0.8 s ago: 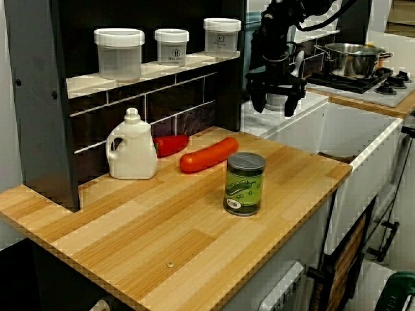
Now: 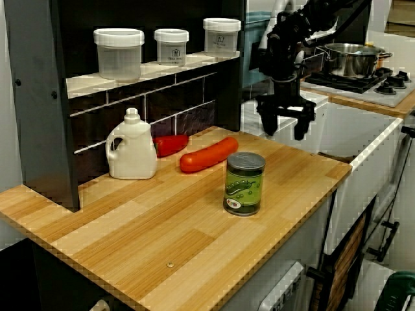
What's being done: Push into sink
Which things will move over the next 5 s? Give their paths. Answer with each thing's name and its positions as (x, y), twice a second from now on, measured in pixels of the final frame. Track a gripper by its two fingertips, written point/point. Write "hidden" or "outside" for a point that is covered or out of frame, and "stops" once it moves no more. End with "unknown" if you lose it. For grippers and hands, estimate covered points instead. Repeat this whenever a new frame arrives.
black robot gripper: (270, 135)/(299, 139) (281, 124)/(309, 128) (291, 115)/(319, 121) (299, 110)/(327, 121) (294, 107)/(322, 120) (270, 104)/(298, 118) (246, 102)/(274, 115) (224, 103)/(253, 116) (211, 117)/(241, 130) (198, 131)/(230, 144) (190, 152)/(223, 166)

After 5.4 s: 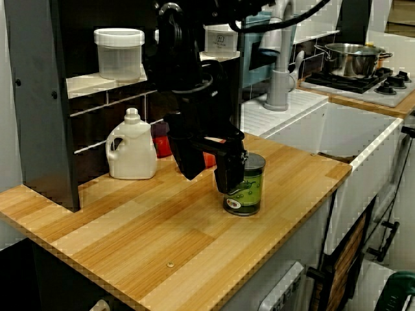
green can of peas: (244, 184) (260, 174) (276, 164) (289, 156) (297, 141) (303, 128) hidden hidden hidden hidden hidden
black robot gripper: (191, 178)/(224, 192) (219, 182)/(256, 192) (248, 186)/(288, 192) (266, 183)/(307, 184) (277, 165)/(315, 164) (287, 149)/(321, 147) (294, 147)/(327, 144) (300, 145)/(333, 141) (307, 143)/(338, 139) stops

